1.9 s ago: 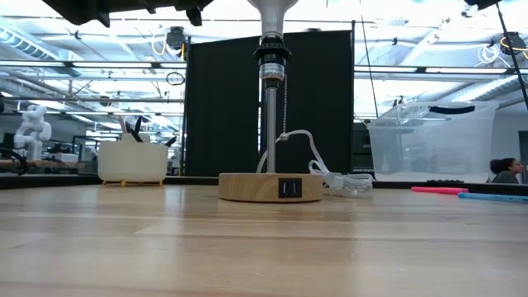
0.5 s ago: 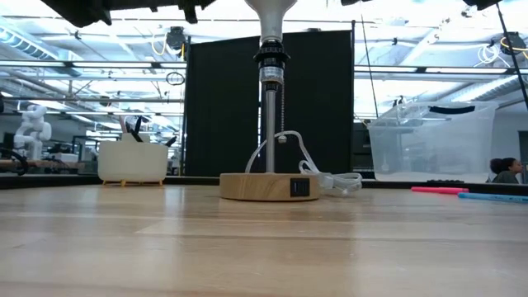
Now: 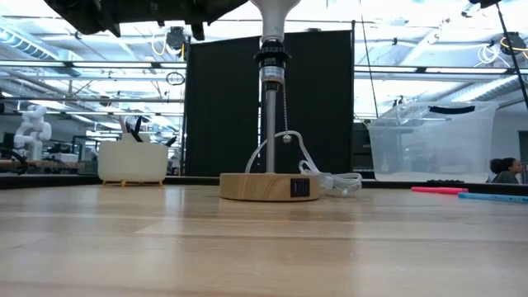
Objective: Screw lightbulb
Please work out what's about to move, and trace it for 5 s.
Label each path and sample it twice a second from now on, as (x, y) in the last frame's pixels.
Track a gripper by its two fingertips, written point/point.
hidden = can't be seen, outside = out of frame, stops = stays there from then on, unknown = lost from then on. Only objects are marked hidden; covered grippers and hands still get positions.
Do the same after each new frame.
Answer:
white light bulb: (275, 7) (276, 7) (275, 7) (269, 5) (263, 4) stops
lamp with round wooden base: (271, 124) (271, 124) (264, 124) (257, 123) (254, 123) (253, 123) (253, 123) (253, 123) (253, 123) (255, 122) (258, 121)
robot's left gripper: outside outside outside outside outside outside outside outside outside (244, 0)/(244, 0) (228, 48)/(228, 48)
robot's right gripper: outside outside outside outside outside (296, 18)/(297, 19) (265, 12)/(277, 37) (234, 11)/(251, 35) (240, 14)/(248, 24) (240, 13)/(248, 23) (245, 6)/(252, 16)

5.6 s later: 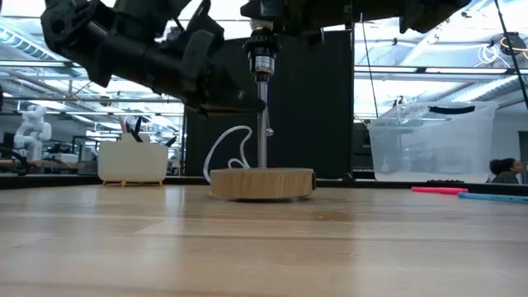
white light bulb: (262, 2) (261, 2) (261, 3) (262, 3) (264, 3) (265, 3) (271, 2) (274, 2) (283, 20) (297, 51) (312, 82)
lamp with round wooden base: (262, 119) (265, 119) (268, 119) (271, 120) (273, 120) (274, 120) (271, 120) (269, 120) (268, 120) (265, 120) (263, 120)
robot's left gripper: (263, 108)/(263, 106) (262, 105)/(263, 103) (269, 114)/(271, 111) (275, 112)/(276, 111) (275, 116)/(276, 115) (277, 118)/(277, 117) (274, 116)/(274, 115) (273, 114)/(272, 113) (273, 116)/(272, 115) (274, 113)/(274, 112) (273, 105)/(271, 101)
robot's right gripper: (245, 10)/(252, 19) (245, 9)/(252, 19) (245, 13)/(253, 22) (246, 15)/(253, 24) (245, 18)/(252, 26) (249, 9)/(252, 19) (258, 2)/(253, 12) outside/(258, 4) outside (277, 29)/(276, 38) (303, 99)/(305, 108)

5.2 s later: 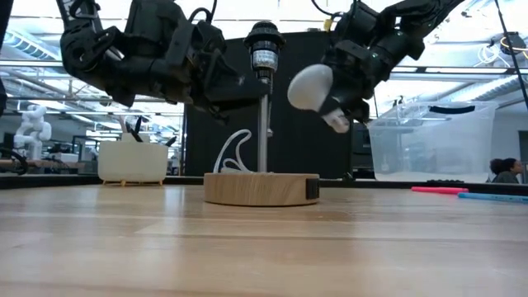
white light bulb: (318, 95) (332, 122) (347, 149) (350, 161) (345, 165) (337, 168) (314, 168) (309, 168) (315, 168) (321, 169) (327, 169)
robot's left gripper: (271, 99)/(268, 92) (269, 97)/(266, 89) (243, 93)/(241, 86) (209, 43)/(207, 37) (166, 57)/(164, 52) (153, 82)/(151, 77) (154, 80)/(154, 80) (152, 78)/(152, 78) (145, 74)/(145, 74) (135, 70)/(135, 70) (135, 66)/(135, 66)
robot's right gripper: (318, 113)/(320, 123) (332, 144)/(335, 153) (353, 169)/(357, 180) (353, 182)/(358, 193) (352, 181)/(356, 192) (350, 173)/(355, 189) (341, 100)/(343, 111) (377, 86)/(377, 86) (402, 81)/(402, 81) (419, 74)/(419, 74) (417, 66)/(417, 66)

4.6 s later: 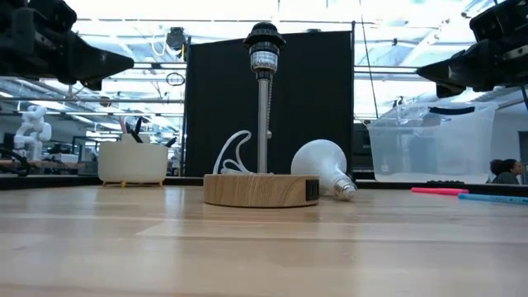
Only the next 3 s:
robot's right gripper: (419, 73)/(419, 73) (418, 64)/(418, 64) (422, 58)/(422, 58) stops

